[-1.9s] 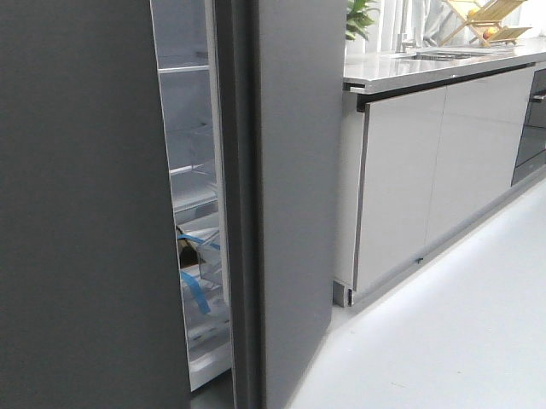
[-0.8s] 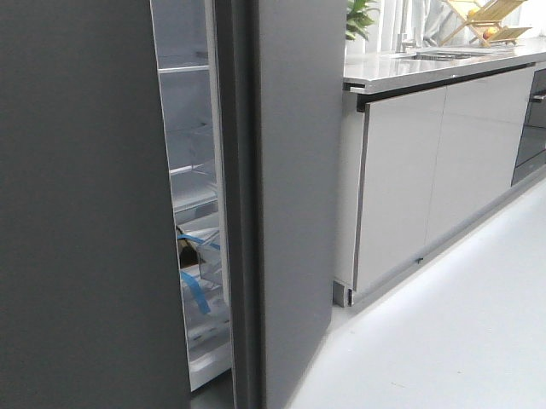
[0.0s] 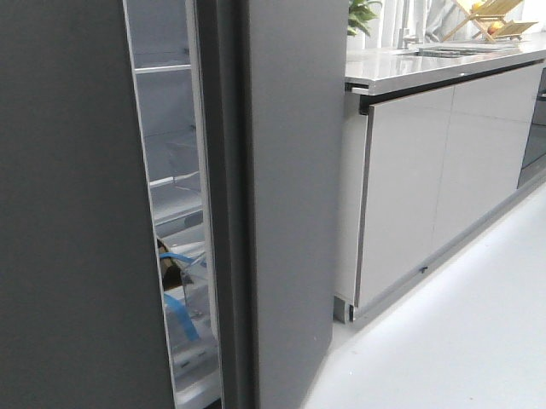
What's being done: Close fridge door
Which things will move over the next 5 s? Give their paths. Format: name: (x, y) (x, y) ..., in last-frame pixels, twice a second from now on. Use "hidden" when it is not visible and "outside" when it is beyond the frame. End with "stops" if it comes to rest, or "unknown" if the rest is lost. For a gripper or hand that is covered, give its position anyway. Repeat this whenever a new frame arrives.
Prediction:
gray fridge door: (272, 196) (259, 197) (269, 196) (265, 195) (254, 194) stops

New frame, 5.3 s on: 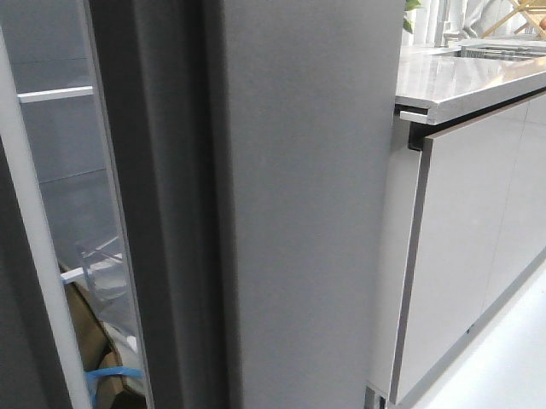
gray fridge door: (253, 194) (253, 194) (239, 194) (225, 194) (214, 195) (204, 195) stops

